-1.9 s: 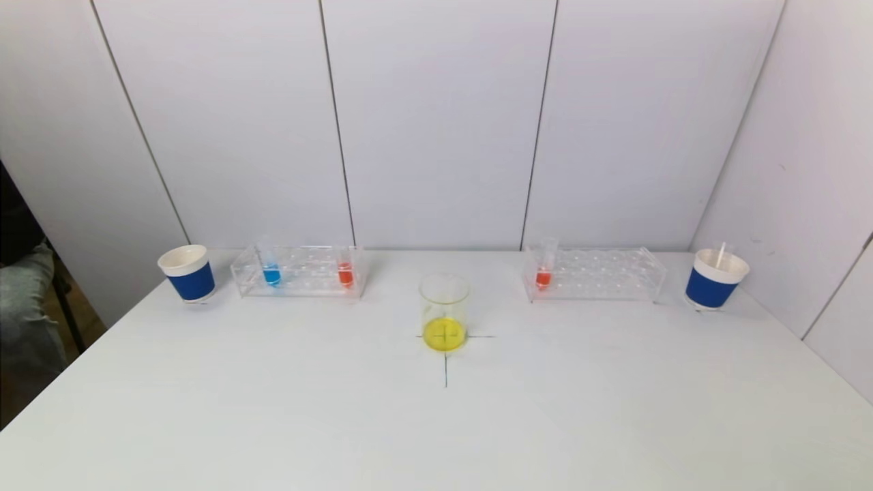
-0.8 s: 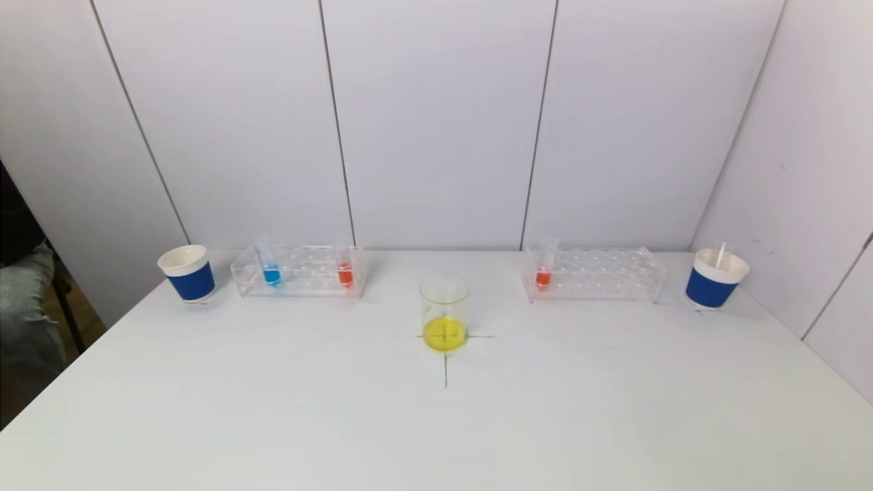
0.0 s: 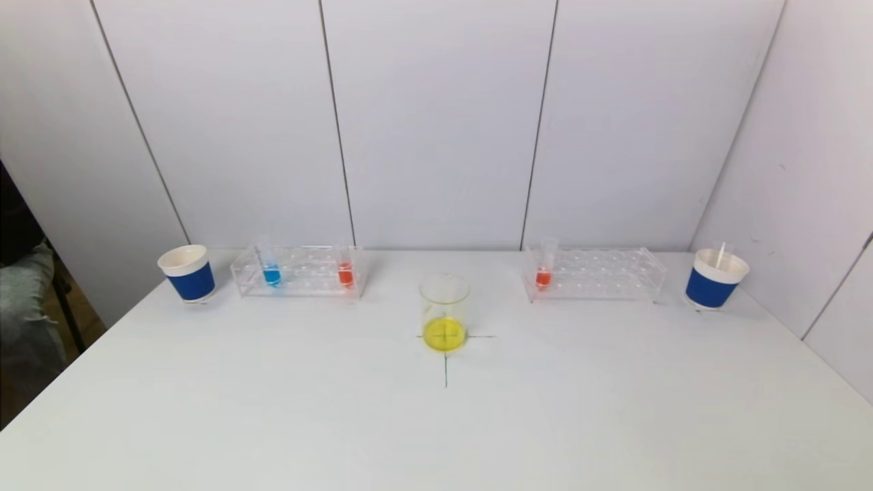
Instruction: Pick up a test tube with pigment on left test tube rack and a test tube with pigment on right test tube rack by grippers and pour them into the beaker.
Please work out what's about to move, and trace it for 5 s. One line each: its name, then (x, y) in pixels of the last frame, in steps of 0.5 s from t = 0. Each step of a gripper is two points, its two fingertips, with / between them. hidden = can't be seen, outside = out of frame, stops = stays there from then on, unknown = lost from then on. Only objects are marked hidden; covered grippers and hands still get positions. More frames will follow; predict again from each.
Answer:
robot's left gripper: outside outside outside outside (9, 241)/(114, 248) (152, 224)/(232, 231) (227, 237)/(292, 242) (255, 247)/(317, 251) (271, 255)/(329, 258) (287, 257)/(342, 260) (296, 256)/(349, 258)

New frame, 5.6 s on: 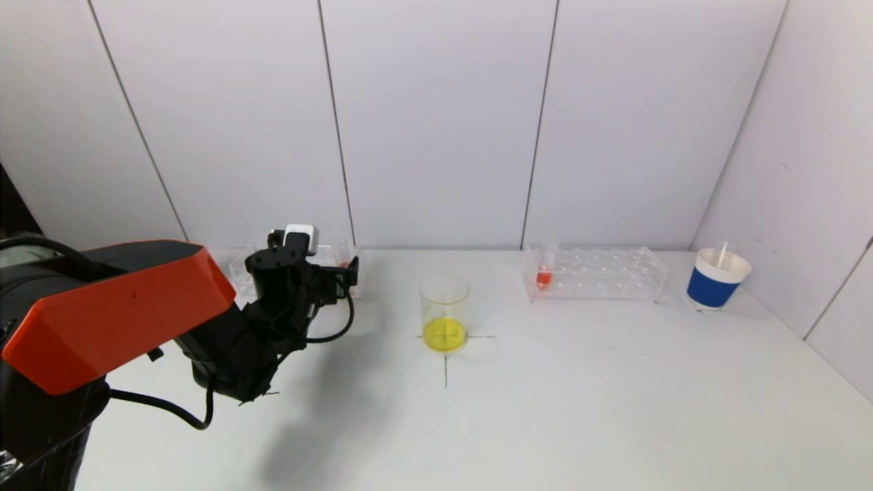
robot's left gripper: (298, 253)/(351, 254) (302, 251)/(354, 252) (307, 249)/(359, 250) (309, 246)/(361, 246) (310, 242)/(362, 243) stops

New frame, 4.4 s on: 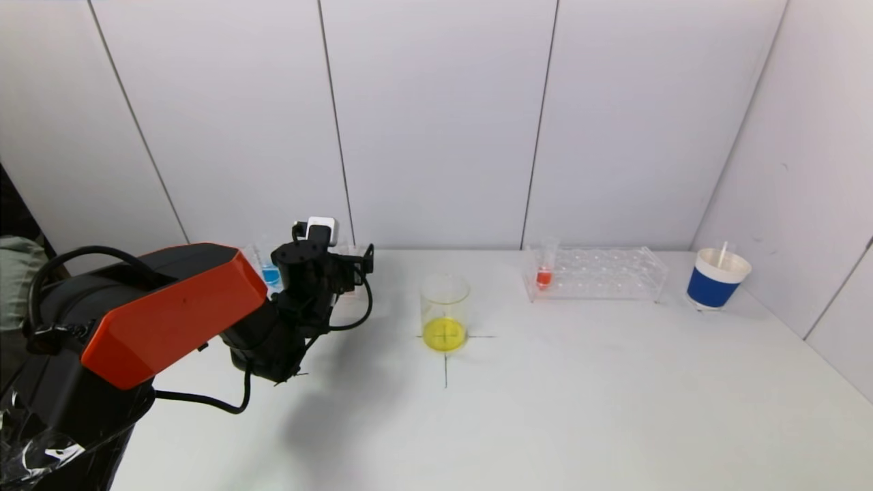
test tube with red pigment: (344, 265) (344, 265) (344, 265) (344, 263) (344, 263) (342, 259) (339, 243) (333, 224) (329, 202) (331, 180) (359, 174)
robot's left gripper: (316, 239)/(366, 241) (315, 239)/(366, 240) (318, 239)/(364, 240) (335, 239)/(347, 239) (335, 238)/(346, 239) (334, 236)/(346, 236) (330, 220)/(342, 220) (323, 201)/(336, 202) (317, 177)/(331, 177) (319, 149)/(333, 150) (349, 137)/(363, 139)

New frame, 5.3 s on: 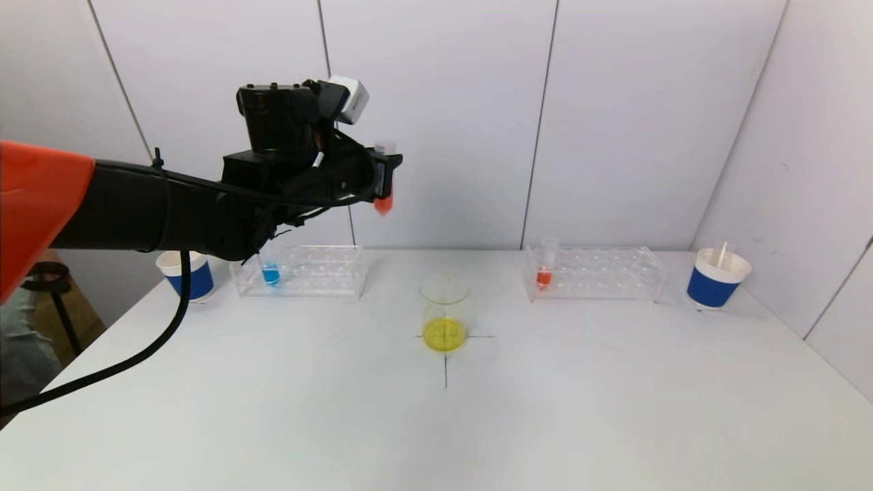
test tube with red pigment: (385, 177) (413, 182) (430, 190) (434, 199) (431, 209) (428, 218) (429, 222) (430, 225) (428, 232) stops
robot's left gripper: (380, 142)/(393, 146) (414, 146)/(425, 152) (436, 156)/(446, 165) (446, 170)/(453, 182) (448, 184)/(453, 198) (445, 197)/(450, 211) (444, 204)/(449, 219) (447, 206)/(451, 221) (444, 213)/(446, 228) (443, 223)/(445, 237) (443, 226)/(444, 239)

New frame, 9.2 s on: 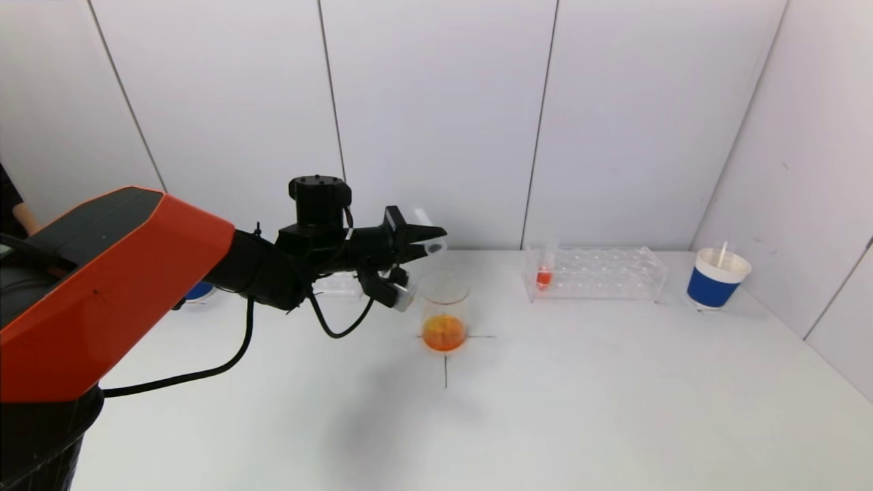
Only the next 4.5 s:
test tube with red pigment: (428, 232) (427, 227) (425, 222) (419, 210) (396, 169) (381, 147) hidden (225, 146) (177, 163) (152, 189)
robot's left gripper: (443, 227)/(439, 238) (443, 227)/(439, 238) (441, 218)/(438, 229) (438, 203)/(437, 217) (416, 153)/(421, 167) (370, 117)/(381, 128) (302, 98)/(317, 106) (238, 111)/(254, 115) (163, 119)/(180, 120) (130, 147)/(148, 147)

